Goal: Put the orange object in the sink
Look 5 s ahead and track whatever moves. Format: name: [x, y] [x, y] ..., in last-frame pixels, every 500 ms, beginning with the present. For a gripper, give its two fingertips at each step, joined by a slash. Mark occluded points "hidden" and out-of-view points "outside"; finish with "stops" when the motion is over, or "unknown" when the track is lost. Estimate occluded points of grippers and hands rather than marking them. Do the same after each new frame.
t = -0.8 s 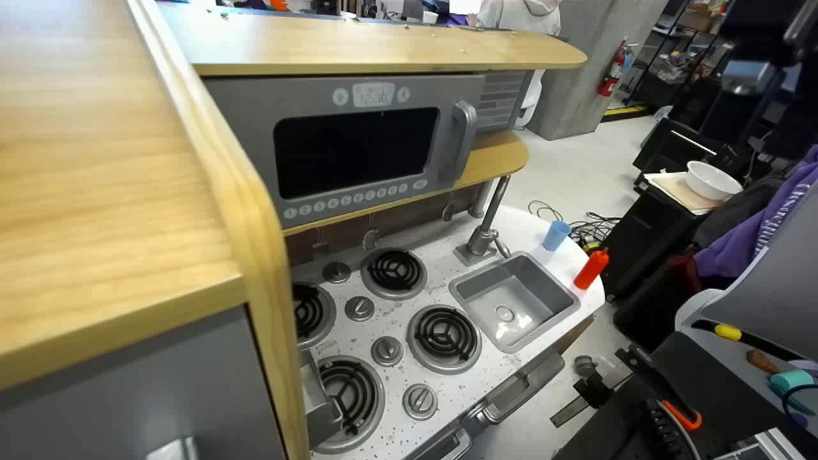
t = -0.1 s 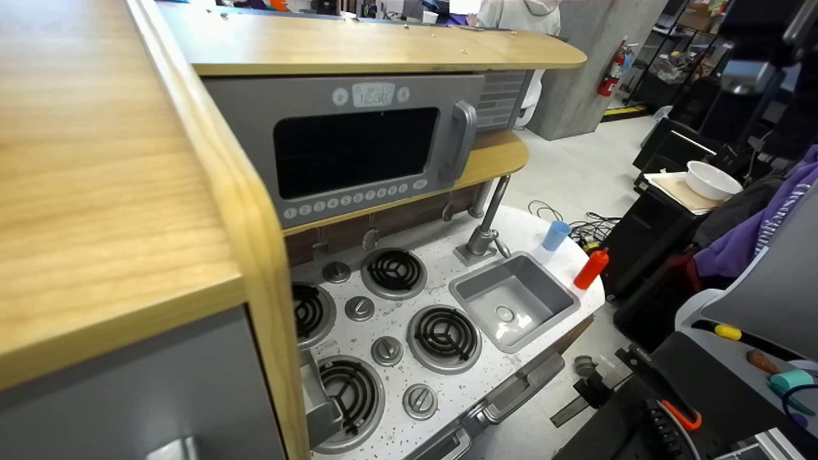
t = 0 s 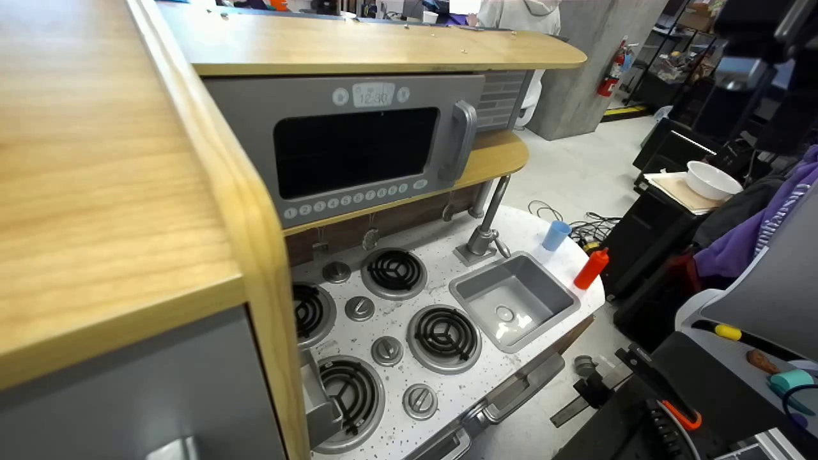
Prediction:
gripper: [774, 152]/[718, 139] [711, 149]/[662, 136] [662, 165]/[615, 157] [637, 177]/[596, 174] [639, 197]/[603, 202] [630, 217]/[602, 224] [621, 234]/[596, 244] [617, 244]/[594, 256] [614, 252]/[591, 265] [608, 260]/[588, 272] [599, 262]/[590, 268]

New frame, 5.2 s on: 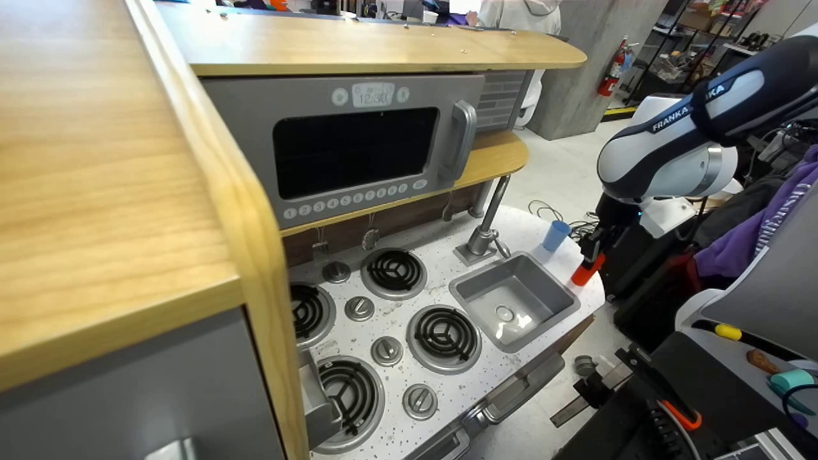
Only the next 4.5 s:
orange squeeze bottle: [588, 266] [564, 274] [543, 282] [537, 289] stops
gripper: [597, 262]/[588, 268] [572, 264]/[564, 270] [550, 275]/[542, 282] [541, 282]/[533, 290] [539, 288]/[531, 296] [544, 286]/[534, 296] [547, 275]/[529, 296] [551, 249]/[532, 269] [601, 216]/[577, 229] [638, 198]/[611, 206]

